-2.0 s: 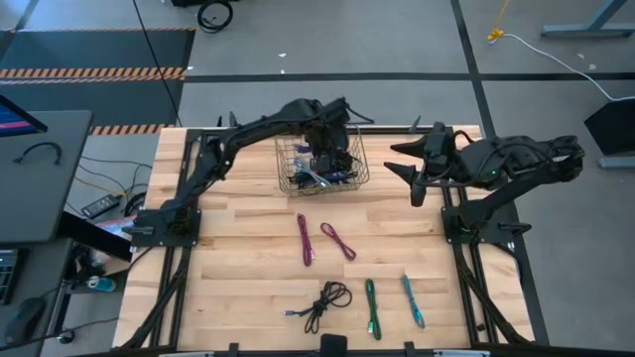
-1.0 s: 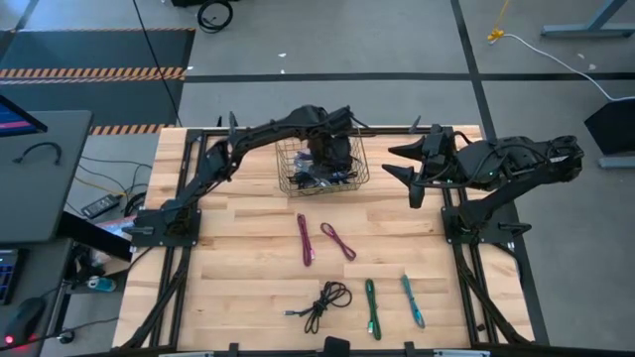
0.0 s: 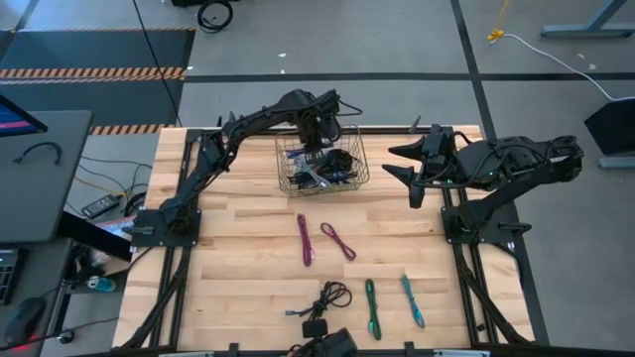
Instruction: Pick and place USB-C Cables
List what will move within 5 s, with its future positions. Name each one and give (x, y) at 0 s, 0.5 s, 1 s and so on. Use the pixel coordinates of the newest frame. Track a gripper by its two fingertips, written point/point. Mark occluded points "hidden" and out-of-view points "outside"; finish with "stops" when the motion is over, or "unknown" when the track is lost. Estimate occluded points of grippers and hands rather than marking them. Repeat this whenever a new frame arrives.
dark purple bundled cable: (310, 151) (310, 155) (311, 160) (312, 170) stops
robot's left gripper: (316, 152)/(316, 153) (316, 158)/(317, 159) (317, 163)/(317, 165) (317, 173)/(317, 175) (318, 174)/(318, 178) (318, 168)/(320, 177) (320, 151)/(323, 161) (313, 131)/(316, 144) (290, 139)/(292, 153) (289, 176)/(286, 194) (290, 188)/(287, 206)

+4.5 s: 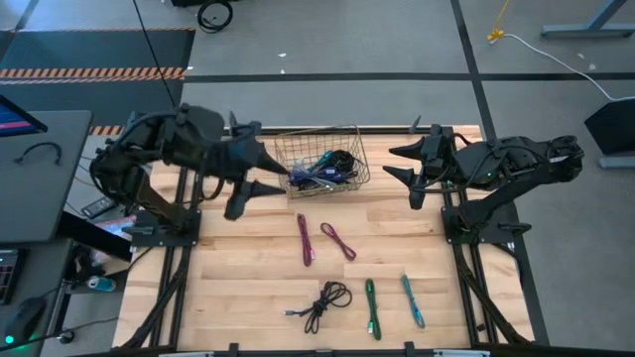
robot's left gripper: (289, 174)/(286, 192) (290, 188)/(286, 207) (294, 189)/(291, 207) (294, 189)/(290, 207) (294, 188)/(289, 207) (294, 186)/(289, 205) (294, 164)/(292, 182) (292, 154)/(291, 171) stops
robot's right gripper: (384, 167)/(390, 151) (384, 167)/(390, 151) (384, 178)/(388, 163) (397, 208)/(402, 197) (395, 236)/(403, 224) (400, 259)/(412, 249) (404, 284)/(421, 273) (395, 306)/(413, 293) (410, 316)/(429, 305) (405, 314)/(423, 304) (408, 314)/(417, 309)

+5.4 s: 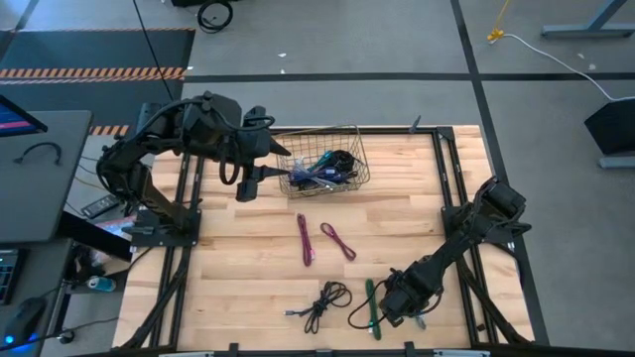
teal bundled cable: (412, 304) hidden (373, 153) (339, 148) (335, 158) (333, 164) (332, 173) (335, 180) (335, 184) stops
robot's left gripper: (290, 155)/(289, 173) (285, 159)/(284, 176) (282, 161)/(281, 177) (280, 162)/(280, 178) (278, 163)/(279, 178) (278, 163)/(279, 178) (278, 163)/(279, 178) (278, 163)/(279, 178) (278, 163)/(279, 178) (273, 165)/(275, 180) (269, 190)/(273, 202)
robot's right gripper: (412, 311)/(413, 310) (390, 245)/(391, 244) (370, 166)/(370, 165) (340, 147)/(340, 146) (344, 179)/(344, 178) (341, 170)/(341, 169) (338, 182)/(338, 181) (345, 188)/(345, 188) (345, 187)/(344, 182) (329, 141)/(330, 135) (391, 68)/(396, 62)

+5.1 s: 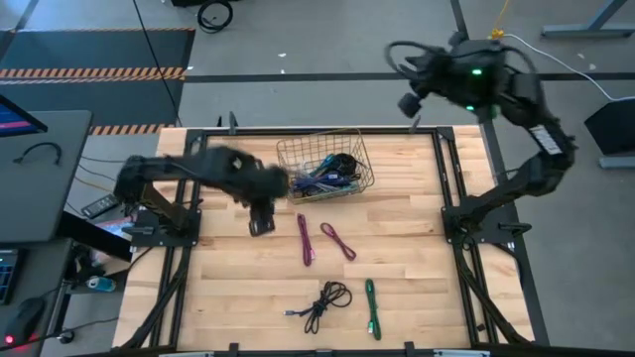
magenta bundled cable: (306, 240) (306, 240) (306, 240) (306, 240) (306, 240) (306, 240) (306, 240) (306, 240) (307, 239) (318, 228) (323, 194)
robot's left gripper: (269, 200)/(271, 212) (299, 245)/(292, 254) (306, 227)/(299, 235) (307, 232)/(298, 237) (310, 233)/(301, 238) (309, 233)/(297, 240) (310, 233)/(298, 239) (311, 235)/(300, 241) (303, 239)/(302, 240) (316, 232)/(315, 234) (334, 185)/(334, 187)
robot's right gripper: (400, 66)/(405, 60) (398, 73)/(403, 66) (377, 81)/(381, 75) (390, 59)/(396, 53) (390, 60)/(395, 54) stops

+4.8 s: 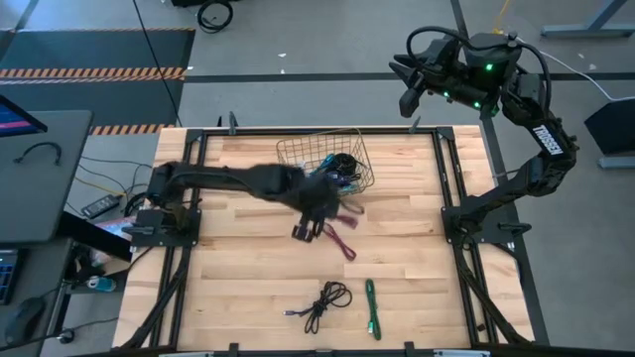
magenta bundled cable: (329, 214) (314, 164) (305, 128) (315, 158) (316, 165) (316, 167) stops
robot's left gripper: (327, 213)/(326, 214) (324, 141)/(324, 142) (303, 132)/(304, 133) (319, 161)/(320, 162) (314, 166)/(315, 167) (314, 168)/(314, 169) (316, 169)/(318, 172) (324, 163)/(329, 170) (327, 170)/(324, 177) (300, 210)/(290, 218) (299, 219)/(289, 228)
robot's right gripper: (390, 64)/(394, 58) (390, 64)/(394, 58) (393, 60)/(397, 55) (395, 57)/(399, 52) (395, 56)/(399, 52) (395, 56)/(399, 52) (395, 56)/(399, 52) (395, 56)/(399, 52) (394, 64)/(397, 60) (392, 129)/(394, 125) (395, 209)/(398, 205)

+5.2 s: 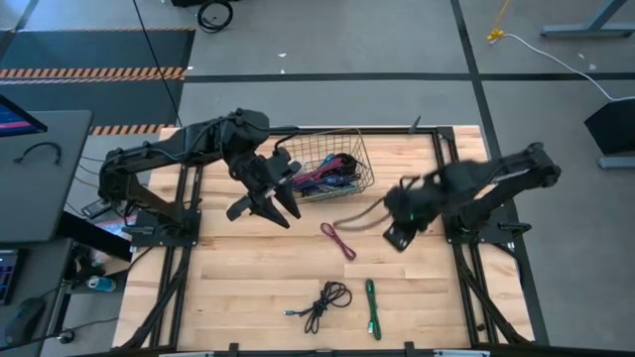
green bundled cable: (373, 309) (373, 309) (373, 309) (373, 309) (378, 282) (384, 248) (385, 212) (363, 165) (345, 132) (336, 160) (335, 169)
robot's left gripper: (299, 218)/(289, 227) (301, 201)/(293, 211) (299, 190)/(294, 200) (298, 191)/(292, 201) (298, 191)/(292, 201) (297, 192)/(291, 202) (296, 193)/(291, 202) (296, 193)/(291, 203) (301, 190)/(296, 199) stops
robot's right gripper: (394, 239)/(399, 234) (381, 289)/(387, 286) (371, 311)/(383, 305) (366, 313)/(379, 307) (378, 308)/(379, 308) (381, 295)/(381, 295) (393, 202)/(394, 201) (386, 128)/(386, 128) (338, 138)/(339, 138) (330, 174)/(330, 173) (338, 178)/(338, 178)

